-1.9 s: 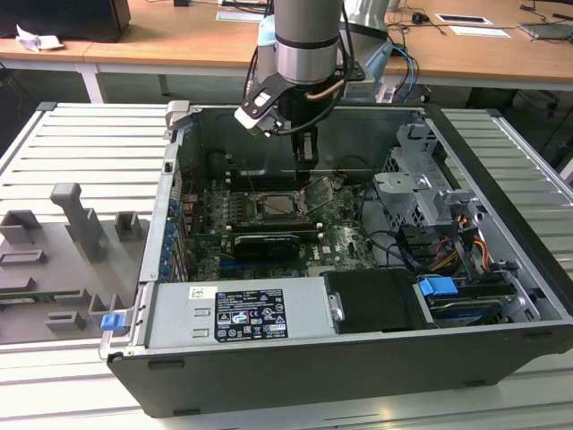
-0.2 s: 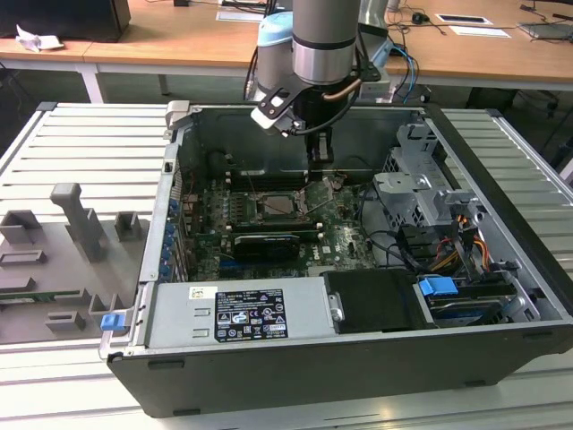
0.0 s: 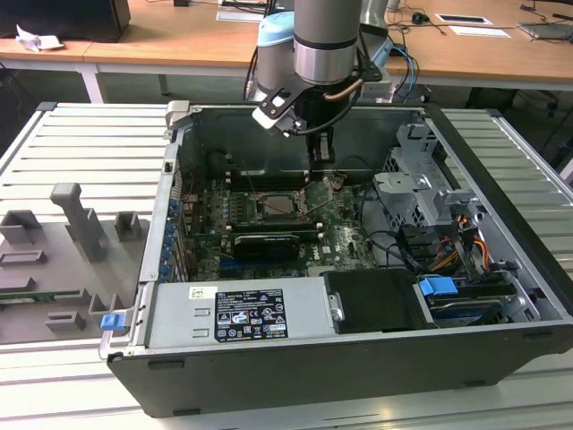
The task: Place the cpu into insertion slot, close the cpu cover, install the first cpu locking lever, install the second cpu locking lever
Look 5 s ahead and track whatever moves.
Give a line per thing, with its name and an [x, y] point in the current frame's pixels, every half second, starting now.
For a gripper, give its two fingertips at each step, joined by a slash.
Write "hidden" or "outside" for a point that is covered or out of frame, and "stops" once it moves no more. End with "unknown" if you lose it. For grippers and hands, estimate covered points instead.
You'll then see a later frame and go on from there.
gripper: [316, 183]/[316, 183] [319, 183]/[319, 182] [323, 183]/[323, 182] [331, 182]/[331, 182] [334, 182]/[334, 182] [338, 182]/[338, 182] [341, 182]/[341, 182] [343, 183]/[343, 183] [343, 190]/[343, 190] [342, 192]/[341, 192] [338, 191]/[338, 190]

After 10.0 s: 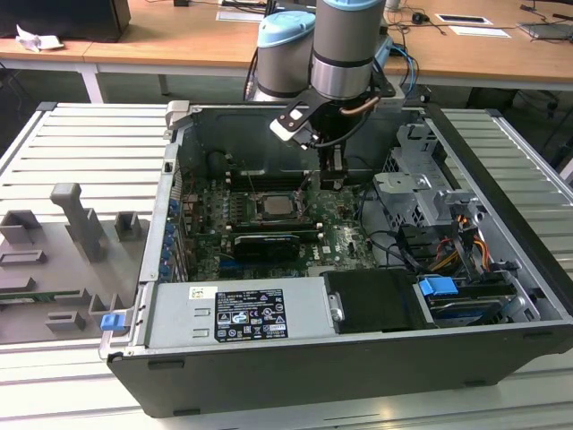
metal CPU socket cover: [311, 191] [310, 190] [309, 190] [309, 190] [308, 190] [307, 190] [306, 190] [305, 190] [304, 190] [300, 190] [291, 197]
gripper: [326, 191]/[326, 191] [325, 191]/[325, 191] [323, 191]/[323, 191] [322, 191]/[322, 191] [319, 191]/[319, 191] [319, 191]/[319, 191] [318, 191]/[318, 191] [317, 191]/[317, 191] [315, 191]/[315, 191] [311, 192]/[311, 191] [306, 192]/[306, 191]

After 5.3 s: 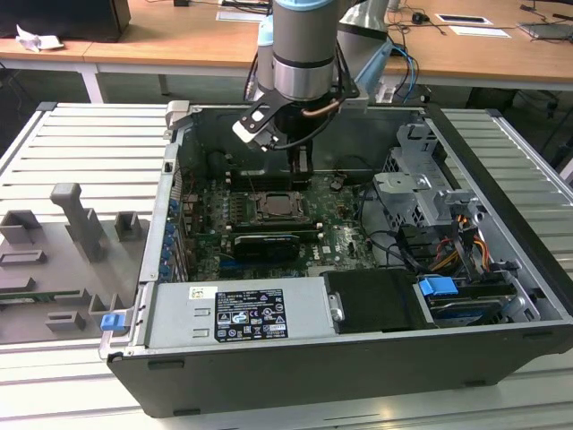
gripper: [299, 193]/[299, 193] [289, 196]/[289, 195] [282, 196]/[282, 196] [281, 196]/[281, 196] [281, 196]/[281, 195] stops

